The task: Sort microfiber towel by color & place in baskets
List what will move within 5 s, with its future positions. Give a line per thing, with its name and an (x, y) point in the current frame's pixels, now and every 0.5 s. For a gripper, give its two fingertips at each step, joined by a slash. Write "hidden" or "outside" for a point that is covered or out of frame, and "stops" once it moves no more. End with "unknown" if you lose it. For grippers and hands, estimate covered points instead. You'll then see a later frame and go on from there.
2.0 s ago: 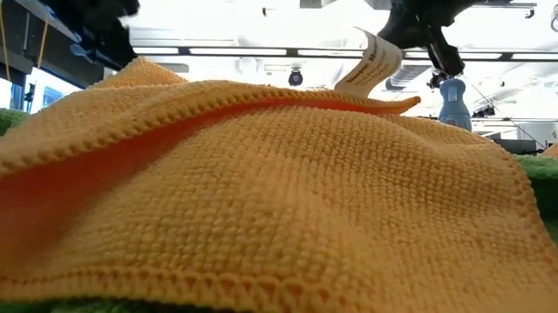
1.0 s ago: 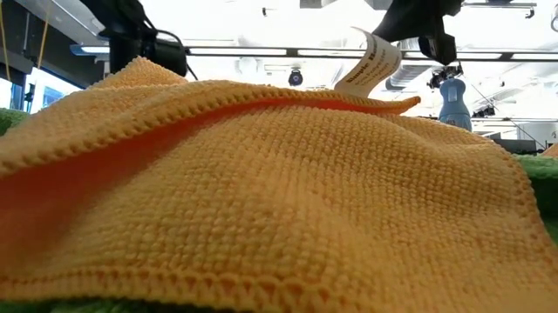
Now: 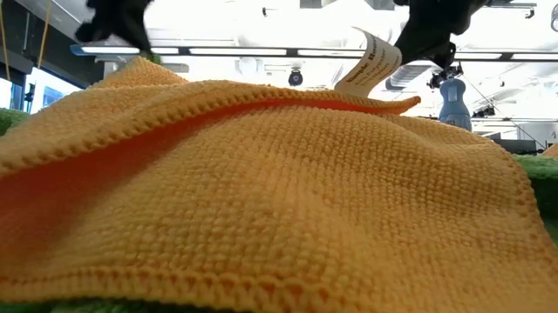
first green towel: (153, 109) (205, 67) (293, 49) (328, 49) (312, 51) (298, 50) (312, 48) (299, 48) (303, 48) (339, 49) (390, 39)
robot's left gripper: (151, 53)/(151, 53) outside outside outside outside outside outside outside outside outside outside
robot's right gripper: (386, 66)/(386, 66) (371, 18)/(371, 19) outside outside outside outside outside outside outside outside outside

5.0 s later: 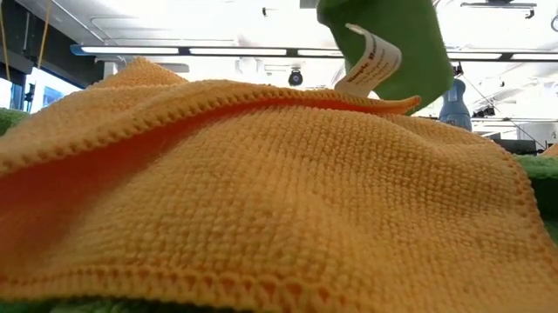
first green towel: (390, 39) (484, 4) hidden hidden hidden hidden hidden hidden hidden hidden hidden

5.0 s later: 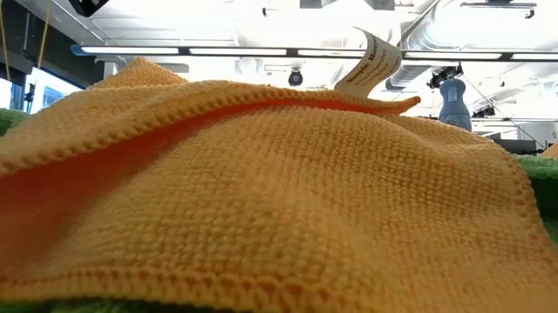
second green towel: hidden hidden hidden hidden hidden hidden hidden hidden hidden (300, 56) (320, 52)
robot's left gripper: outside outside outside (173, 42)/(175, 38) (182, 78)/(187, 74) (206, 97)/(211, 91) (208, 143)/(212, 138) (214, 183)/(218, 181) (239, 114)/(240, 114) (278, 26)/(278, 26) outside
robot's right gripper: outside (443, 6)/(443, 6) (439, 59)/(439, 59) (425, 64)/(425, 64) (424, 69)/(424, 69) (422, 73)/(422, 73) (422, 73)/(422, 73) (420, 71)/(420, 71) (418, 69)/(418, 69) (385, 28)/(387, 33) outside

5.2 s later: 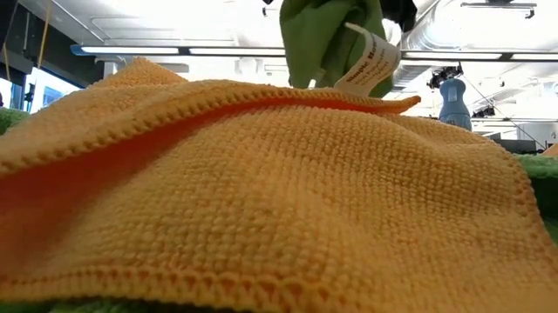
second green towel: (334, 50) (327, 50) (332, 54) (446, 44) (537, 37) hidden hidden hidden hidden hidden hidden
robot's left gripper: outside outside outside (269, 24)/(271, 15) (187, 28)/(186, 17) (167, 13)/(163, 1) (146, 9)/outside outside stops
robot's right gripper: outside/(341, 15) (332, 5)/(332, 8) (336, 14)/(336, 15) outside outside outside outside outside outside outside outside

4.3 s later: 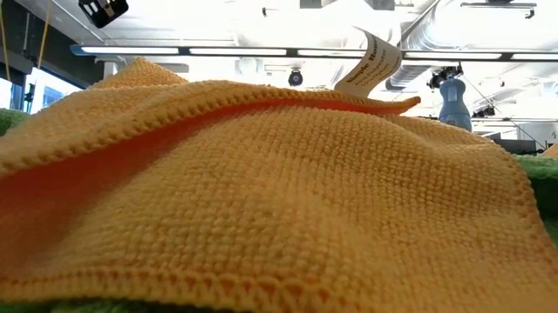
plain orange towel: (552, 152) (552, 152) (552, 152) (552, 152) hidden hidden hidden (322, 71) (289, 61) hidden hidden
robot's left gripper: outside outside outside (106, 17)/(98, 2) (125, 9)/outside (139, 8)/outside (158, 10)/outside (180, 21)/(180, 11) (183, 27)/(183, 19) (169, 46)/(169, 40) (168, 48)/(168, 44)
robot's right gripper: outside outside outside/(483, 2) (454, 101)/(472, 99) (512, 178)/(538, 175) (505, 223)/(527, 223) (396, 142)/(398, 144) (330, 42)/(331, 43) (291, 60)/(291, 60) (277, 125)/(277, 125) (278, 163)/(278, 163)

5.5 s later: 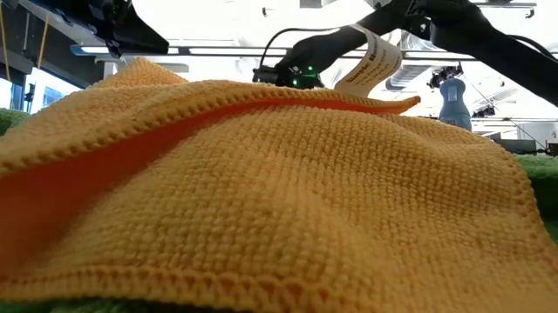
orange towel with white tag: (270, 200) (270, 200) (270, 200) (270, 200) (270, 200) (269, 201) (269, 202) (269, 202) (256, 197) (255, 178) (244, 110)
robot's left gripper: (168, 52)/(168, 48) (168, 53)/(169, 49) (168, 53)/(169, 49) (184, 65)/(184, 59) (214, 54)/(215, 47) (150, 88)/(154, 73) (137, 95)/(143, 78) (166, 57)/(174, 33) (143, 167)/(146, 157) (176, 82)/(176, 81) outside
robot's right gripper: (272, 172)/(277, 174) (272, 125)/(287, 130) (300, 107)/(310, 110) (345, 80)/(355, 86) (385, 63)/(392, 71) (387, 61)/(393, 70) (387, 61)/(393, 70) (387, 61)/(393, 70) (387, 62)/(393, 70) (387, 63)/(393, 71) (394, 65)/(400, 73)

